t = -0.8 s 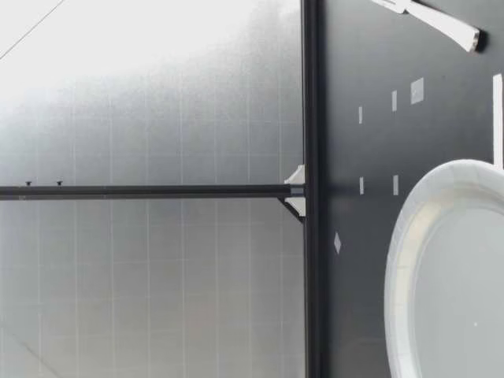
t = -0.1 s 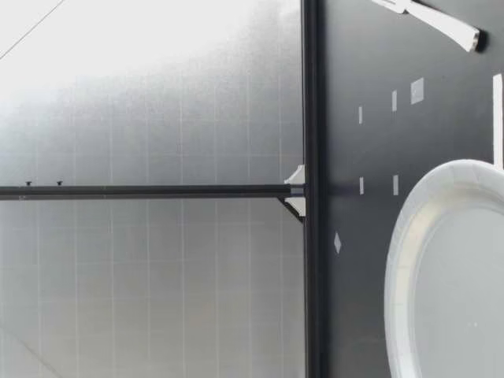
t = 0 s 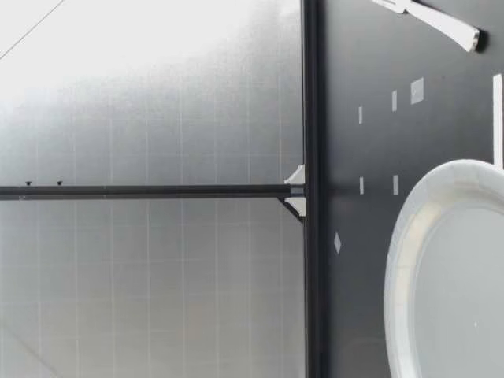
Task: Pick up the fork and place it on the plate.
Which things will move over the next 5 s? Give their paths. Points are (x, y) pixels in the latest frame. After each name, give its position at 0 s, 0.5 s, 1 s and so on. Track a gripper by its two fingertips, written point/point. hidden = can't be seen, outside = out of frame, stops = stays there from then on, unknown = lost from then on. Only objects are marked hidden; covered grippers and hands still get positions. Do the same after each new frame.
silver fork: (425, 15) (425, 15) (425, 15) (382, 41) (338, 68) (295, 94) (246, 123) (141, 196) (117, 258) (135, 283) (135, 294)
right gripper: outside (365, 14)/(361, 11) (391, 25)/(384, 22) (360, 46)/(356, 41) (330, 68)/(329, 60) (299, 89)/(301, 79) (252, 127)/(257, 120) (134, 224)/(149, 218) (105, 295)/(122, 289) (122, 319)/(140, 313) (123, 328)/(144, 322)
left gripper: outside outside outside outside outside outside outside (63, 376)/(138, 376) (74, 376)/(149, 373) (84, 367)/(155, 361) (102, 367)/(159, 359)

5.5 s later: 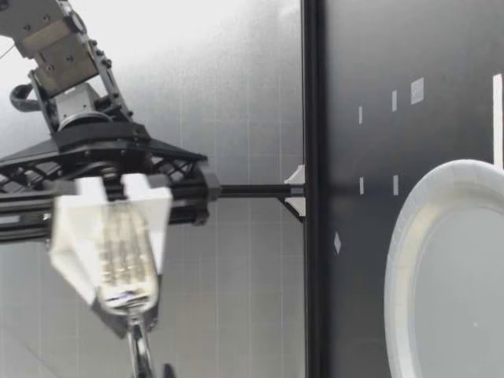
silver fork: (132, 306) (196, 333) (350, 365) (493, 370) (487, 370) (487, 371) (490, 372) (491, 370) (495, 366) stops
white paper plate: (477, 315) (477, 315) (477, 315) (477, 315) (477, 315) (477, 315) (477, 315) (476, 309) (474, 295) stops
right gripper: (124, 335)/(150, 328) (83, 326)/(170, 312) (41, 294)/(133, 291) (13, 276)/(116, 280) (26, 273)/(127, 277) (35, 272)/(135, 276) (35, 274)/(137, 277) (32, 275)/(137, 279) (30, 275)/(139, 280) (34, 267)/(135, 283) (106, 275)/(158, 279)
left gripper: (130, 376)/(168, 365) (160, 373)/(187, 370) outside outside outside outside outside outside outside outside outside

